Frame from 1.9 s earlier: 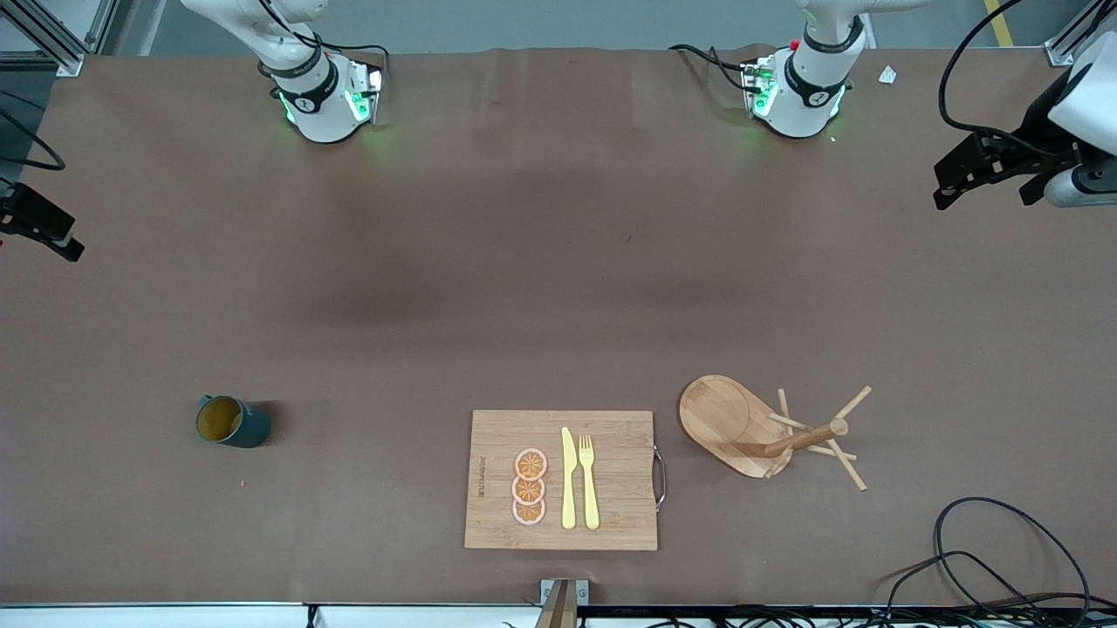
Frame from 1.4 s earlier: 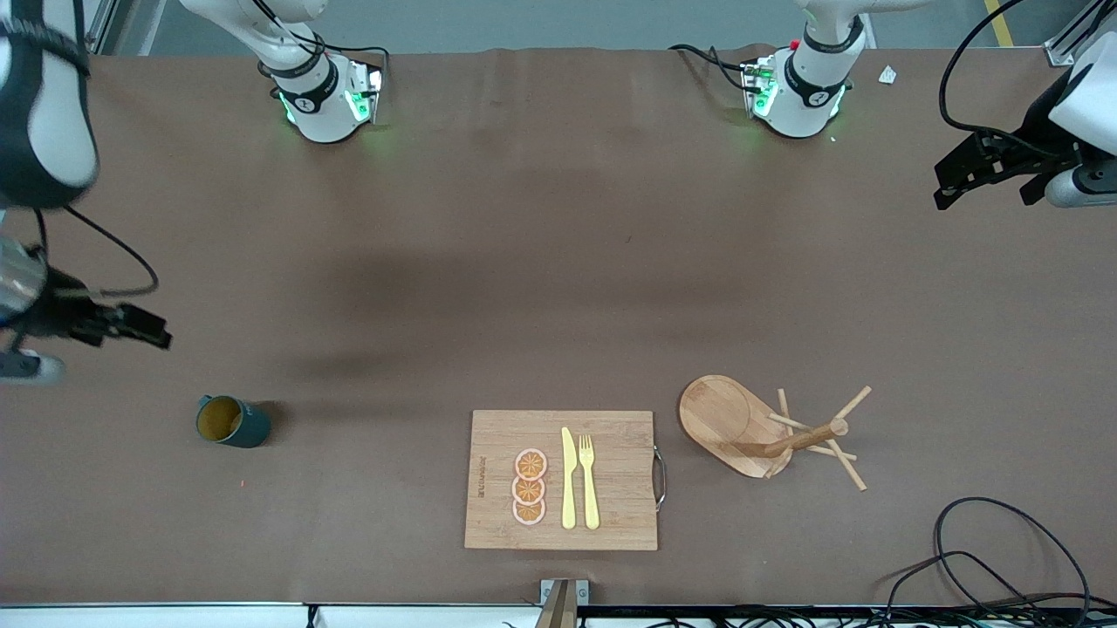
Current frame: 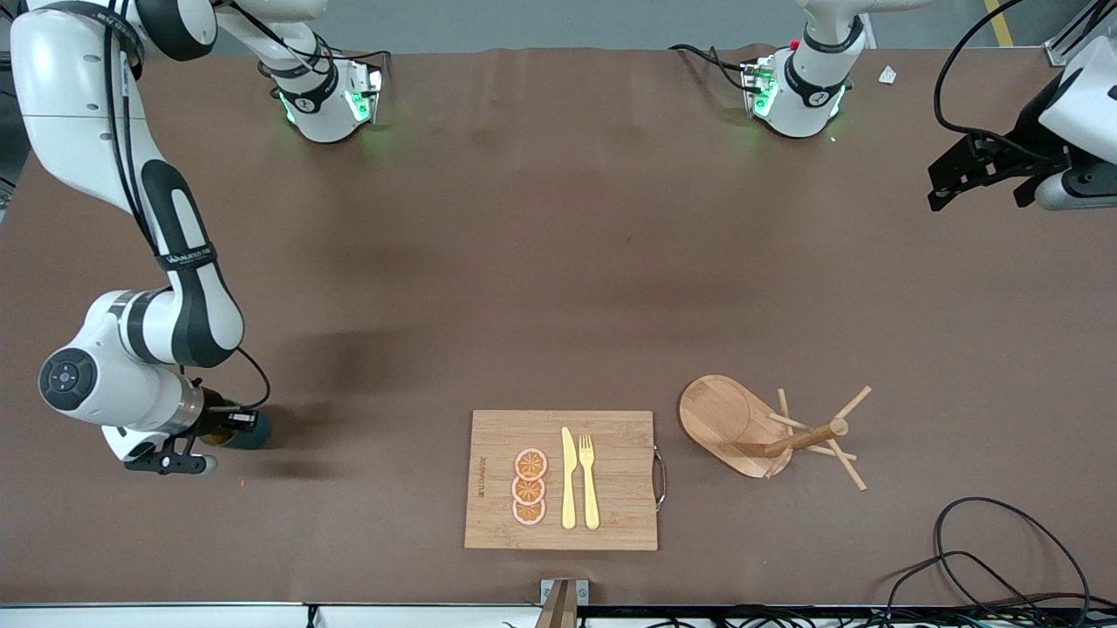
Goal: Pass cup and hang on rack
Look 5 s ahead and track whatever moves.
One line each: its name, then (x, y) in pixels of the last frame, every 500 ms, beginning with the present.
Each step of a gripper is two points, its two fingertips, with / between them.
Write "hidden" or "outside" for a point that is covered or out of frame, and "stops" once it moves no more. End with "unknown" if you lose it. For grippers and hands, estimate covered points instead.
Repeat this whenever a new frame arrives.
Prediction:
dark teal mug: (236, 424) (359, 391) (482, 358) (569, 332) (607, 317) (645, 301) (661, 295) stops
robot's left gripper: (935, 205)/(1013, 202) (928, 204)/(1006, 201) (921, 203)/(1000, 201) (921, 203)/(999, 201) (922, 203)/(1000, 201) (913, 204)/(991, 202) (839, 212)/(912, 205) (733, 224)/(797, 203) (636, 241)/(685, 214) (631, 247)/(672, 221) (630, 267)/(668, 246)
robot's right gripper: (244, 426)/(249, 427) (271, 422)/(273, 422) (434, 375)/(436, 375) (620, 309)/(622, 310) (667, 288)/(671, 288) (647, 301)/(677, 307) (472, 371)/(527, 388) (192, 408)/(259, 413) (80, 326)/(150, 329) (55, 267)/(124, 271) (52, 262)/(121, 265)

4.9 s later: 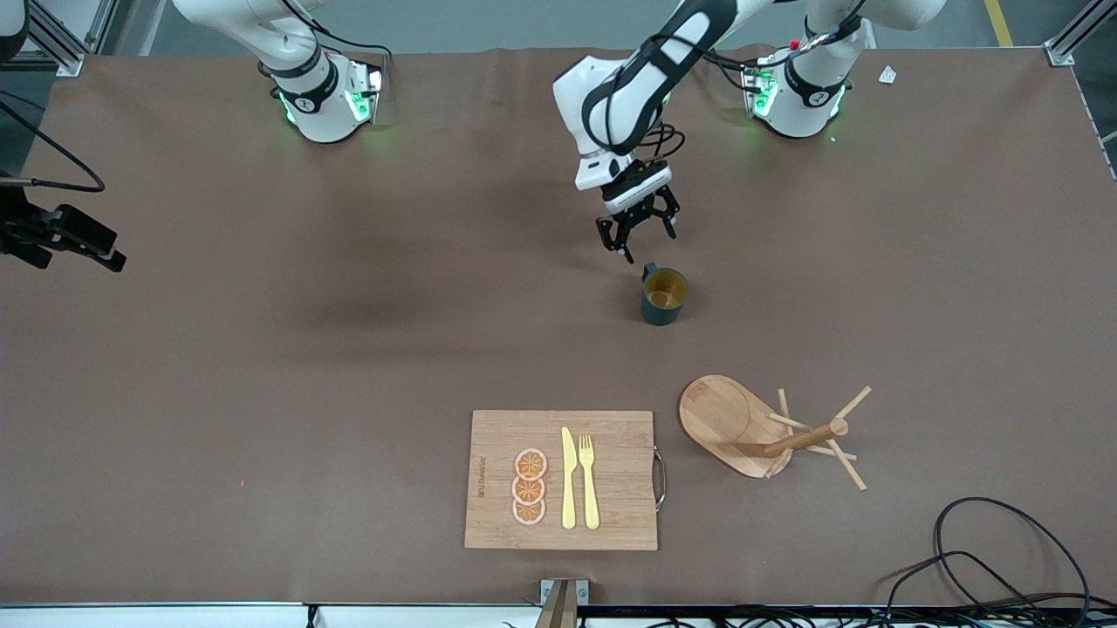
dark teal mug: (661, 295) (661, 295) (656, 297) (659, 299) (662, 304) (650, 309) (640, 325) (661, 345) (690, 370) (718, 394) (734, 406)
robot's left gripper: (633, 261)/(671, 237) (627, 280)/(654, 265) (613, 294)/(635, 282) (622, 302)/(645, 287) (632, 301)/(651, 286) (626, 300)/(633, 293) (606, 315)/(612, 306) (634, 330)/(640, 318) (682, 355)/(686, 343) (713, 382)/(716, 369) (744, 399)/(746, 386)

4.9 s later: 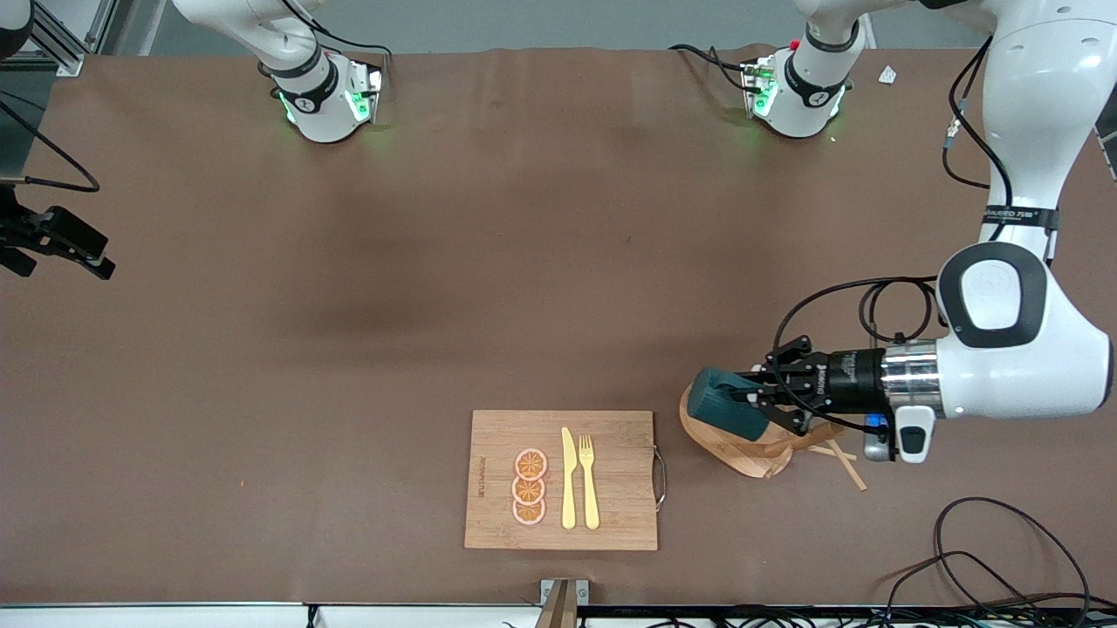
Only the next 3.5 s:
dark teal mug: (728, 403) (753, 414) (762, 422) (768, 428) stops
robot's left gripper: (731, 394)/(733, 381) (758, 407)/(759, 395) (779, 426)/(779, 413) (785, 442)/(784, 412) (817, 450)/(814, 392) (834, 387)/(865, 345) (922, 307)/(990, 291) (920, 221)/(998, 214)
robot's right gripper: (34, 270)/(107, 273) (33, 271)/(107, 274) (37, 272)/(111, 274) (30, 272)/(105, 274) (19, 273)/(96, 276) (9, 273)/(88, 276) (13, 270)/(91, 273) (22, 260)/(99, 263)

